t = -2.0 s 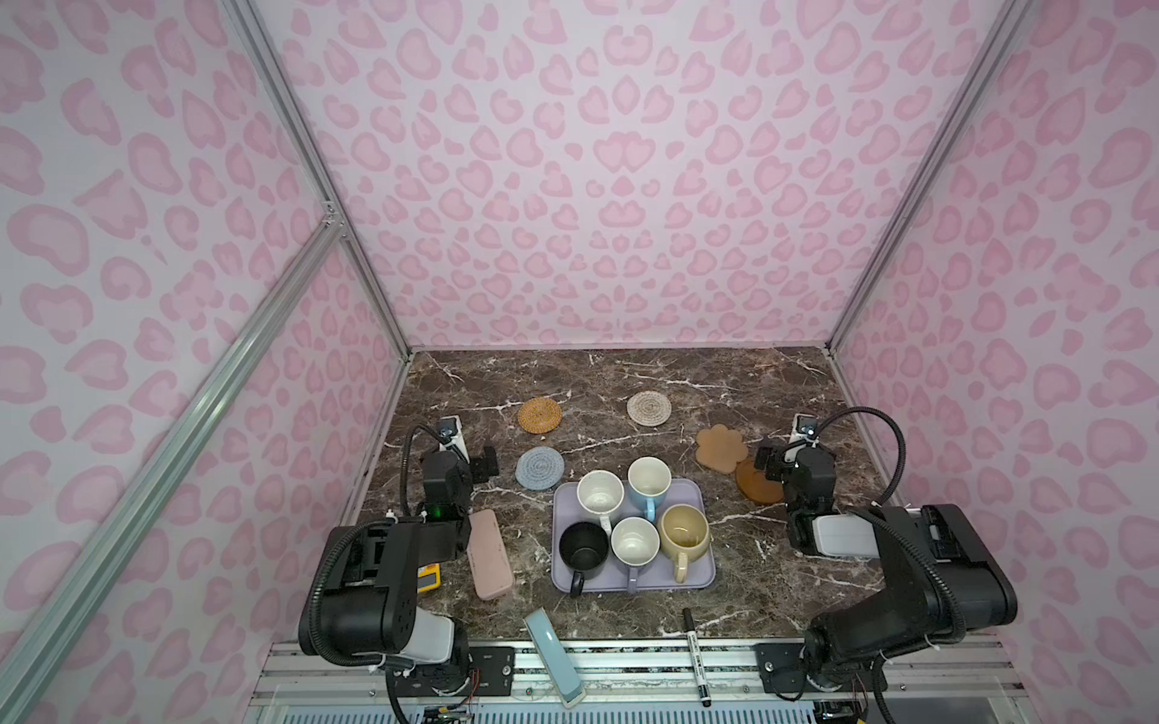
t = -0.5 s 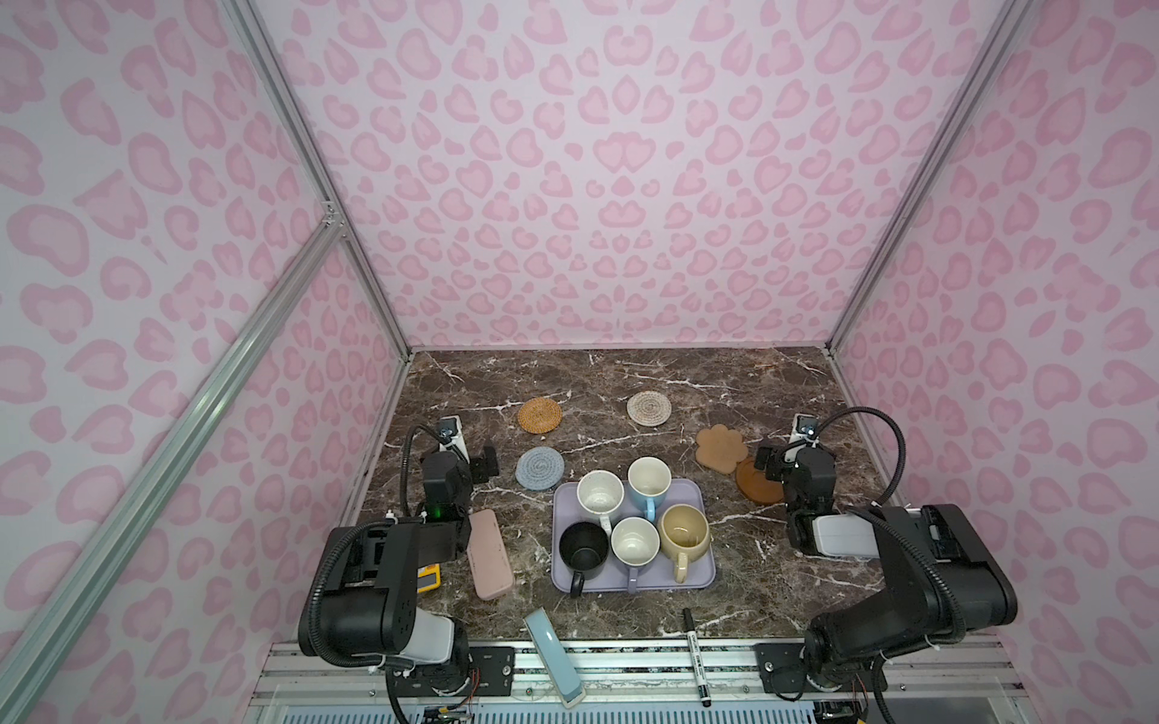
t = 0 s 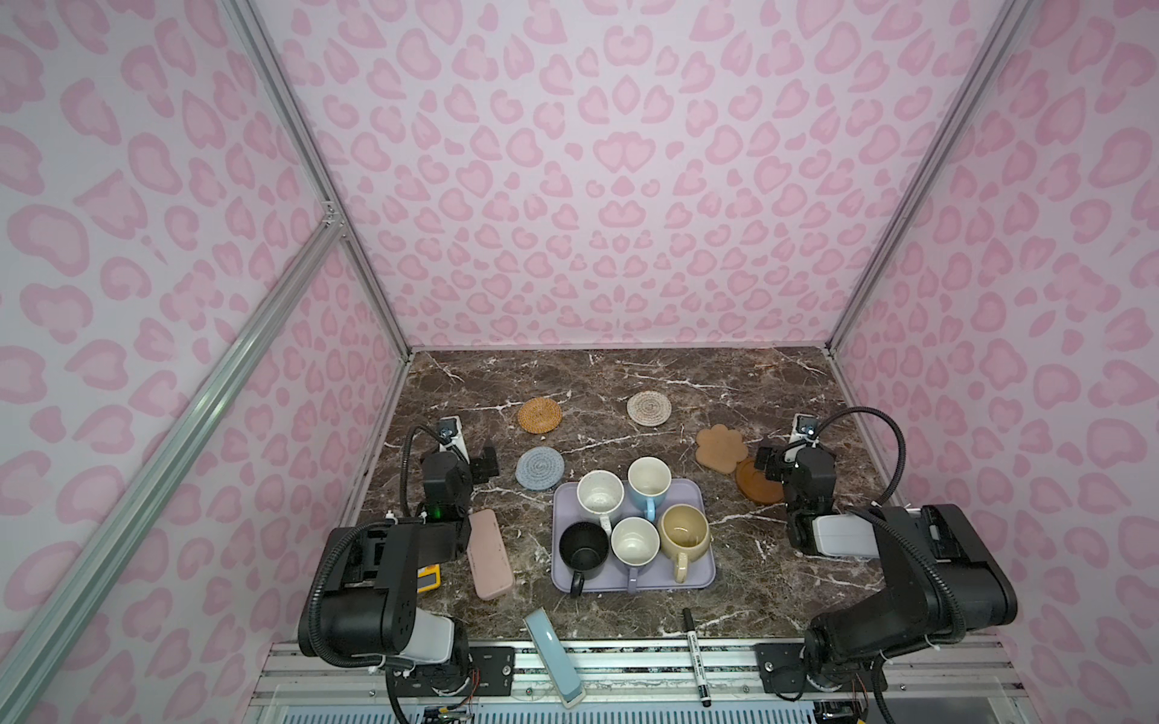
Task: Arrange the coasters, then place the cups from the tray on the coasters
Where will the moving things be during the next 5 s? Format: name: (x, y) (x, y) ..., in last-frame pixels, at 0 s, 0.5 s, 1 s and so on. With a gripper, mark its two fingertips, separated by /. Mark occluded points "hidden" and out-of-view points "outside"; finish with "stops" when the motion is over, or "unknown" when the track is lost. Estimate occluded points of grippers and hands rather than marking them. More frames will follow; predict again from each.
blue-grey round coaster: (540, 469) (540, 469) (540, 469) (540, 469) (540, 469) (540, 469) (540, 469) (540, 469) (540, 469) (544, 468) (572, 456)
robot's left gripper: (444, 441)/(486, 436) (433, 430)/(478, 425) (425, 428)/(465, 413) (474, 413)/(511, 398) (502, 409)/(540, 397) (521, 409)/(549, 403) (517, 420)/(542, 415) (512, 409)/(543, 402) (526, 460)/(547, 454) (542, 464)/(562, 460) (574, 451)/(593, 448)
robot's right gripper: (766, 437)/(813, 444) (770, 413)/(820, 416) (777, 402)/(822, 413) (700, 411)/(744, 407) (641, 408)/(683, 396) (622, 424)/(659, 411) (620, 428)/(655, 415) (623, 423)/(661, 408) (660, 423)/(702, 409) (661, 434)/(702, 420) (662, 437)/(703, 423)

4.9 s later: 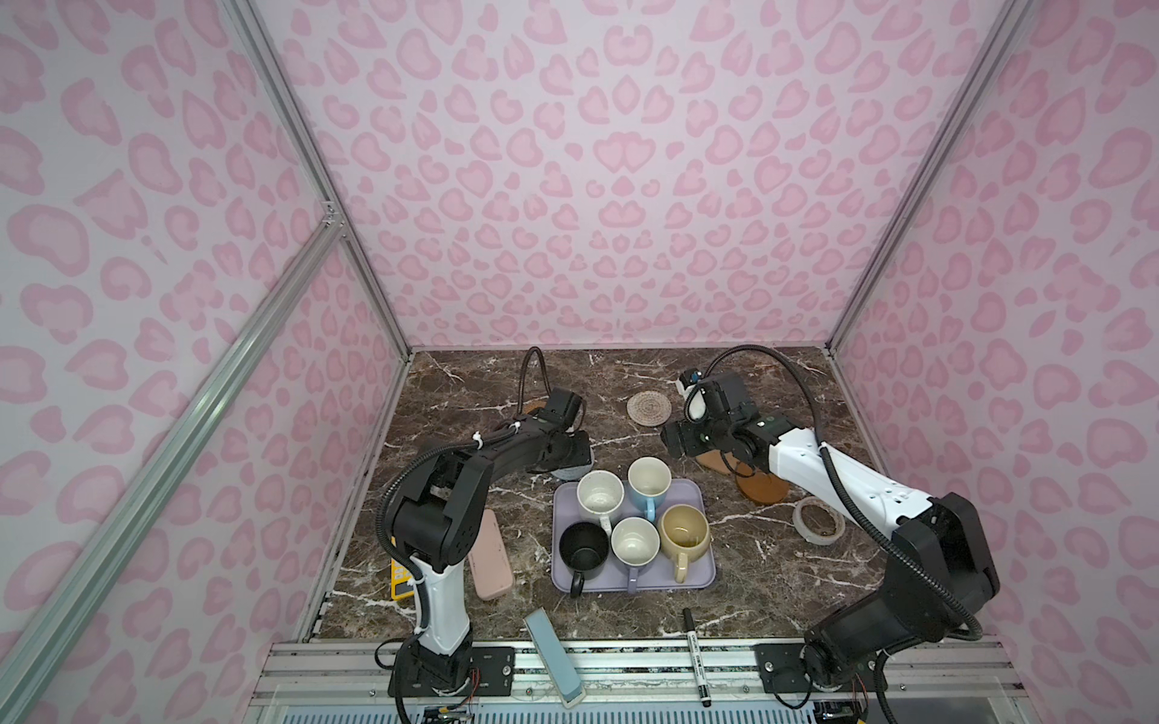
blue-grey round coaster: (570, 460) (585, 434) (590, 424) stops
robot's left gripper: (570, 454)/(589, 450) (586, 428)/(604, 424) (589, 415)/(608, 411) (589, 409)/(610, 404) (563, 386)/(601, 375) (552, 410)/(587, 397) (568, 401)/(603, 389) (579, 396)/(613, 385) stops
robot's right gripper: (662, 437)/(703, 423) (666, 438)/(706, 425) (666, 439)/(706, 427) (669, 432)/(709, 421) (672, 421)/(714, 412) (670, 396)/(707, 396) (664, 393)/(692, 394) (655, 401)/(676, 400) (651, 408)/(667, 405) (649, 414)/(665, 411) (650, 398)/(668, 395)

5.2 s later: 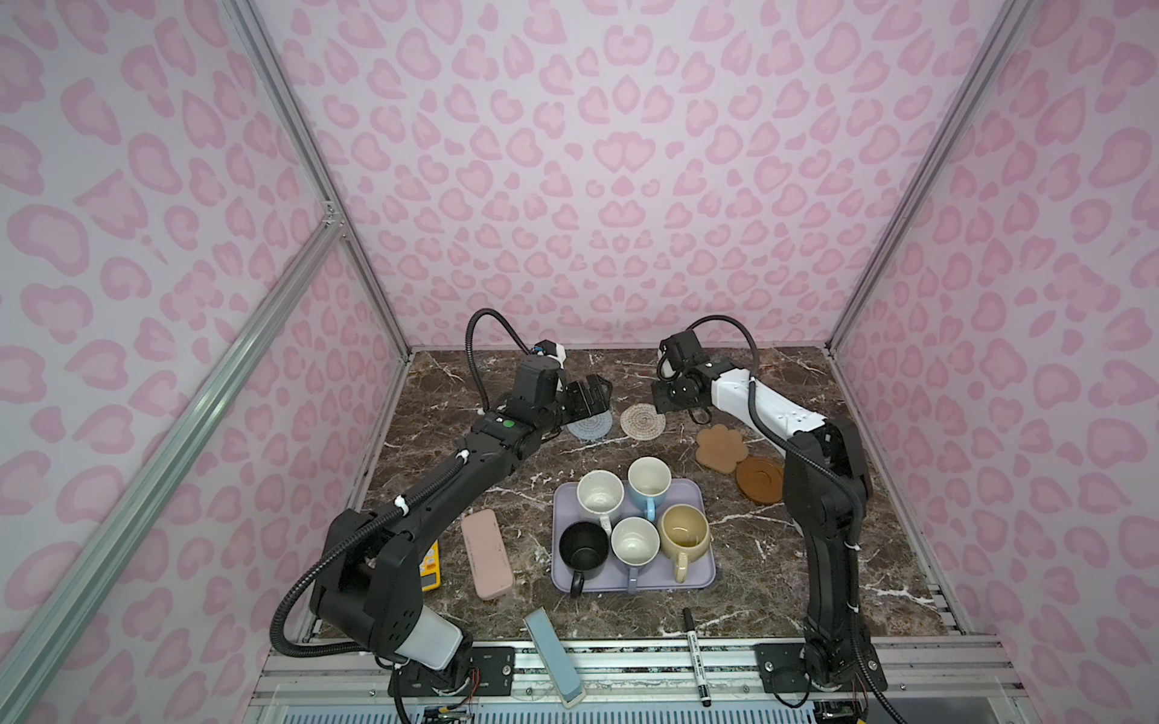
paw-shaped cork coaster: (721, 447) (721, 447) (721, 447) (721, 447) (721, 447) (720, 446) (715, 438) (706, 429) (701, 425) stops
robot's left gripper: (576, 396)/(610, 385) (620, 398)/(657, 394) (640, 399)/(678, 395) (642, 401)/(681, 398) (640, 401)/(679, 398) (633, 401)/(673, 398) (626, 399)/(666, 396) (622, 400)/(662, 396) stops
robot's right gripper: (655, 402)/(679, 398) (693, 433)/(728, 433) (714, 446)/(741, 451) (718, 453)/(739, 458) (719, 460)/(738, 463) (718, 463)/(737, 466) (713, 456)/(733, 459) (704, 445)/(721, 445) (700, 443)/(717, 441) stops

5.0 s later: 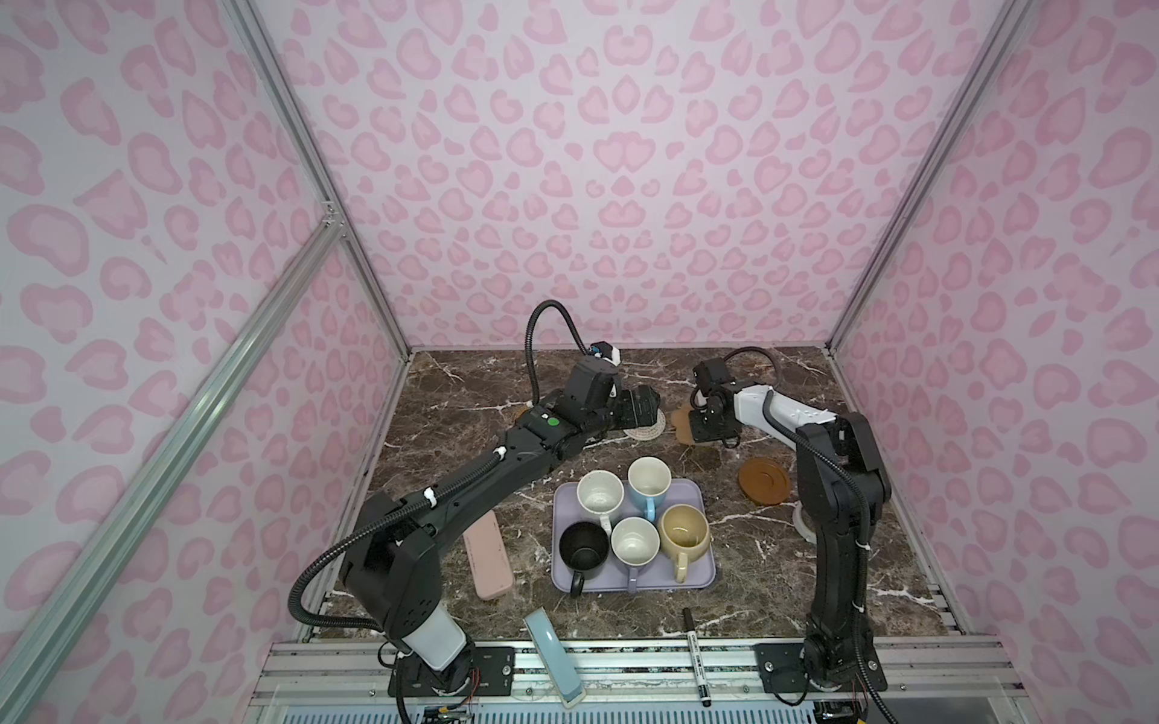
brown wooden round coaster: (762, 480) (762, 480) (762, 480) (762, 480) (762, 477) (760, 462) (753, 435) (744, 426) stops
robot's left gripper: (617, 400)/(657, 395) (615, 401)/(654, 397) (665, 399)/(703, 400) (685, 398)/(724, 398) (676, 401)/(716, 402) (661, 398)/(699, 398) (650, 396)/(688, 394) (644, 395)/(683, 393) (638, 394)/(677, 392) (606, 405)/(646, 404) (571, 437)/(611, 430)
robot's right gripper: (695, 436)/(714, 434) (699, 425)/(731, 422) (733, 460)/(774, 465) (731, 483)/(764, 486) (731, 478)/(756, 481) (730, 453)/(752, 456) (725, 427)/(744, 430) (720, 418)/(739, 421) (723, 392)/(749, 396) (713, 405)/(762, 403) (692, 442)/(733, 436)

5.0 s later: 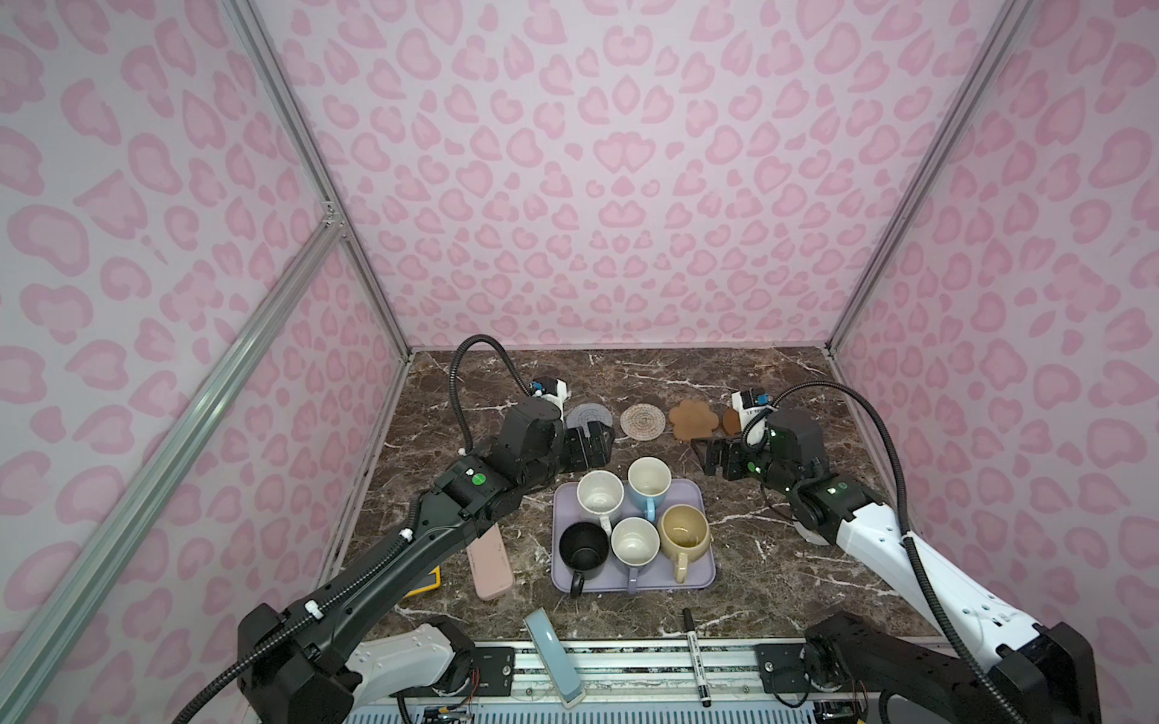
robot's left gripper: (571, 437)/(611, 430) (577, 492)/(621, 483) (586, 511)/(618, 506) (592, 512)/(618, 510) (595, 513)/(617, 512) (597, 511)/(617, 510) (597, 512)/(614, 512) (600, 513)/(609, 513) (596, 512)/(607, 513) (596, 505)/(604, 505) (588, 487)/(596, 488)
robot's right gripper: (692, 442)/(733, 436) (662, 453)/(697, 437) (672, 454)/(709, 436) (672, 454)/(710, 437) (674, 451)/(712, 434) (675, 449)/(714, 434) (675, 449)/(714, 434) (674, 449)/(713, 434) (670, 447)/(708, 432) stops

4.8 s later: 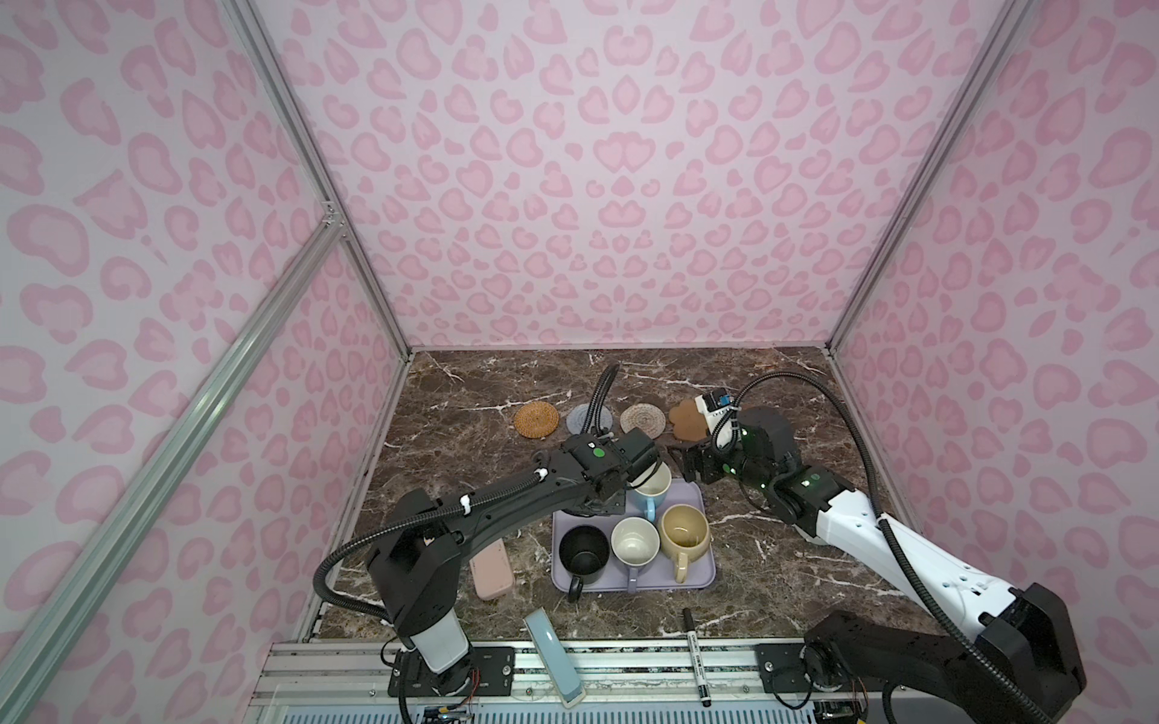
robot's left gripper: (593, 497)/(601, 497) (578, 485)/(585, 485) (568, 478)/(576, 478) (556, 455)/(564, 455) (536, 426)/(543, 425) (534, 413)/(540, 412) (532, 415)/(538, 414) (534, 415)/(540, 415) (531, 417)/(537, 416) (530, 417)/(537, 416) (514, 409)/(549, 404)
robot's right gripper: (668, 449)/(704, 433) (651, 452)/(685, 433) (627, 452)/(660, 432) (604, 437)/(638, 420) (593, 421)/(628, 406) (580, 412)/(614, 398) (580, 412)/(615, 397) (584, 414)/(618, 399) (584, 416)/(619, 400) (584, 416)/(619, 401) (592, 413)/(629, 397)

